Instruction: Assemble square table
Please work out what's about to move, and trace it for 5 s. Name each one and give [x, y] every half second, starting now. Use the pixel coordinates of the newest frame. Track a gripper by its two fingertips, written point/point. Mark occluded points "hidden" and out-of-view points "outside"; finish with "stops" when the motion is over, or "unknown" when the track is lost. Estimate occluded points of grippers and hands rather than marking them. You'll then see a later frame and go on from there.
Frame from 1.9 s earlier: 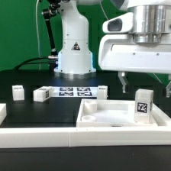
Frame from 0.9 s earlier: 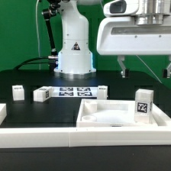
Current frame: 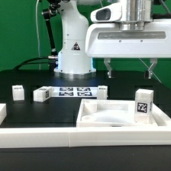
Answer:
gripper: [116, 77]/[145, 78] [101, 83]/[125, 83] [97, 84]/[121, 84] [90, 85]/[114, 86] [88, 84]/[111, 85] [88, 84]/[111, 85] [90, 84]/[113, 82] [90, 87]/[113, 85] [90, 87]/[112, 86] [89, 90]/[111, 89] [89, 94]/[111, 93]

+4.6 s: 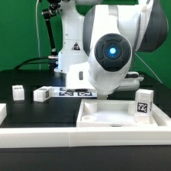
white tagged table leg: [102, 92] [102, 92] [101, 92] [99, 91] [92, 73] [89, 72] [89, 67] [87, 73] [83, 78] [80, 81] [79, 83]
gripper: [89, 91]/[111, 90] [89, 94]/[111, 93] [94, 94]/[106, 94] [94, 94]/[104, 93] [85, 73]/[96, 72] [85, 73]/[96, 72] [82, 65]/[94, 64] [80, 67]/[92, 66] [75, 66]/[88, 65] [70, 66]/[84, 66] [72, 67]/[85, 67]

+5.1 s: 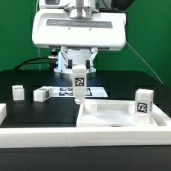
white tagged table leg: [79, 83] [79, 86] [85, 90] [90, 93] [87, 97] [87, 100] stops
white square tabletop: [115, 114] [115, 114] [115, 114] [115, 114] [112, 114] stops
white tagged table leg: [144, 106] [144, 106] [144, 106] [143, 106] [140, 107] stops
gripper: [72, 68]/[85, 69] [72, 70]/[86, 71] [79, 73]/[93, 73] [82, 76]/[97, 77] [79, 81]/[93, 82] [79, 84]/[93, 85] [80, 86]/[94, 87] [73, 85]/[102, 87] [71, 85]/[103, 87] [68, 79]/[100, 81] [74, 85]/[105, 85]

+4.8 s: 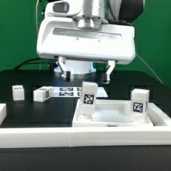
white tagged table leg: [88, 101] [88, 101] [88, 101] [89, 101] [88, 101] [90, 101] [94, 101] [98, 102] [101, 102] stops
white square tabletop: [112, 114] [112, 114] [112, 114] [112, 114] [113, 114] [112, 114] [109, 113] [105, 113] [103, 112] stops
white tagged table leg: [139, 106] [139, 106] [140, 106] [140, 106] [142, 106] [142, 104] [139, 101] [137, 98] [136, 96] stops
gripper: [70, 81]/[101, 83] [76, 86]/[107, 85] [73, 91]/[104, 90] [82, 91]/[96, 91] [82, 91]/[96, 91] [86, 91]/[99, 91] [92, 93]/[101, 92] [99, 92]/[105, 93] [97, 92]/[111, 93] [93, 93]/[117, 92] [91, 93]/[121, 92]

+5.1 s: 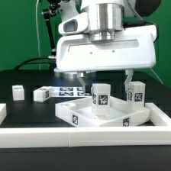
white tagged table leg: [101, 102] [101, 102] [102, 102] [105, 102] [112, 102] [122, 102] [125, 102] stops
white square tabletop: [103, 112] [103, 112] [103, 112] [100, 112] [93, 113] [98, 113] stops
white tagged table leg: [136, 96] [136, 96] [136, 96] [133, 94] [119, 92] [119, 91] stops
gripper: [91, 93]/[121, 92] [87, 94]/[118, 93] [95, 94]/[109, 93] [96, 94]/[110, 94] [107, 94]/[119, 94] [116, 94]/[125, 94] [118, 94]/[125, 94] [113, 94]/[132, 94] [111, 94]/[138, 94] [110, 94]/[141, 93] [113, 94]/[144, 92]

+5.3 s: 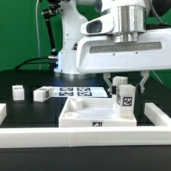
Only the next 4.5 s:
white tagged table leg: [126, 102] [126, 103] [127, 103] [134, 102] [141, 102] [146, 102] stops
white square tabletop: [98, 113] [99, 113] [101, 113] [108, 113] [114, 113] [117, 113] [118, 113] stops
white tagged table leg: [120, 91] [120, 91] [119, 91] [123, 91] [127, 90] [129, 90] [130, 90] [132, 90] stops
gripper: [113, 94]/[140, 93] [119, 94]/[134, 93] [121, 94]/[135, 93] [128, 93]/[138, 93] [138, 92]/[144, 93] [145, 91]/[147, 93] [148, 92]/[146, 94] [146, 90]/[149, 94] [139, 91]/[154, 93] [134, 90]/[160, 92]

